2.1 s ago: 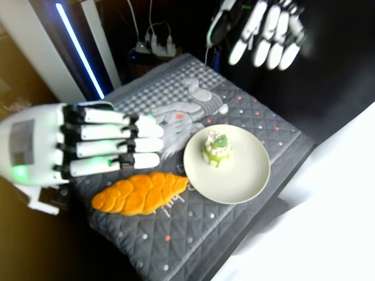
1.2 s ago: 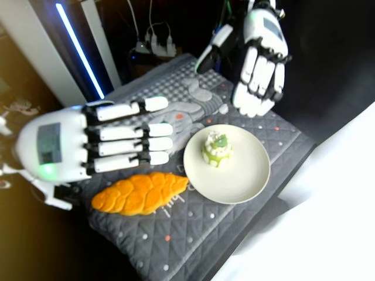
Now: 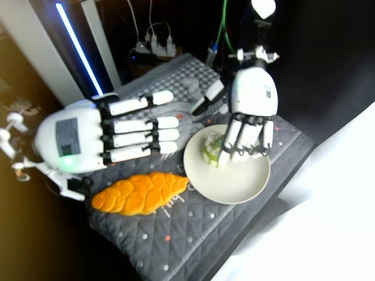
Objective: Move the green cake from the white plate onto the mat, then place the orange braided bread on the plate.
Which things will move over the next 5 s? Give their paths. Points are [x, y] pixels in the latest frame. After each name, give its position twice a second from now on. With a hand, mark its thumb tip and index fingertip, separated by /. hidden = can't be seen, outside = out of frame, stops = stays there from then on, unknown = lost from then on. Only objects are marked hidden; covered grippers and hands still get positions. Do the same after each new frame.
green cake: [217, 149] [217, 149] [217, 146] [218, 142] [221, 123] [203, 100] [185, 95] [174, 98] [167, 100] [162, 102] [160, 102]
left robot hand: [118, 97]/[173, 96] [120, 97]/[172, 95] [120, 96]/[172, 96] [121, 96]/[172, 96] [120, 93]/[173, 97] [121, 91]/[174, 99] [120, 89]/[172, 97] [119, 88]/[172, 97] [118, 87]/[172, 97] [117, 87]/[172, 97] [120, 92]/[172, 99]
right robot hand: [192, 114]/[221, 165] [197, 122]/[227, 167] [202, 124]/[226, 161] [206, 125]/[224, 155] [212, 105]/[227, 139] [200, 80]/[207, 114] [182, 77]/[184, 109] [172, 84]/[171, 111] [165, 87]/[162, 111] [157, 87]/[154, 114] [163, 79]/[162, 112]

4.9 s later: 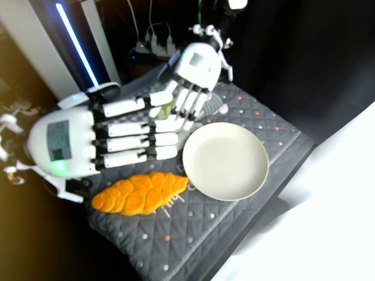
orange braided bread: [140, 194] [140, 194] [140, 194] [140, 194] [140, 193] [141, 191] [140, 190] [139, 188] [137, 177] [137, 164] [176, 129]
left robot hand: [120, 88]/[172, 97] [121, 104]/[172, 107] [117, 135]/[172, 152] [115, 148]/[171, 173] [117, 159]/[173, 184] [121, 174]/[178, 192] [123, 179]/[172, 195] [124, 180]/[164, 196] [122, 172]/[159, 185] [121, 162]/[160, 172] [161, 124]/[199, 131]
right robot hand: [158, 81]/[152, 115] [184, 72]/[204, 97] [202, 63]/[244, 73] [216, 48]/[271, 39] [212, 43]/[267, 28] [213, 41]/[265, 26] [213, 41]/[264, 26] [212, 40]/[263, 27] [210, 42]/[260, 30] [207, 49]/[256, 42] [202, 53]/[248, 50]

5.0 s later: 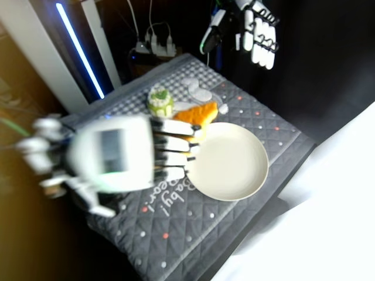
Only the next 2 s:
orange braided bread: [176, 129] [200, 135] [216, 136] [223, 144] [236, 152]
left robot hand: [161, 124]/[199, 131] [189, 129]/[224, 136] [208, 129]/[243, 135] [213, 131]/[252, 137] [206, 126]/[269, 126]
right robot hand: [202, 53]/[248, 50] [196, 61]/[233, 61] [187, 63]/[221, 67] [181, 62]/[214, 67] [178, 60]/[210, 68]

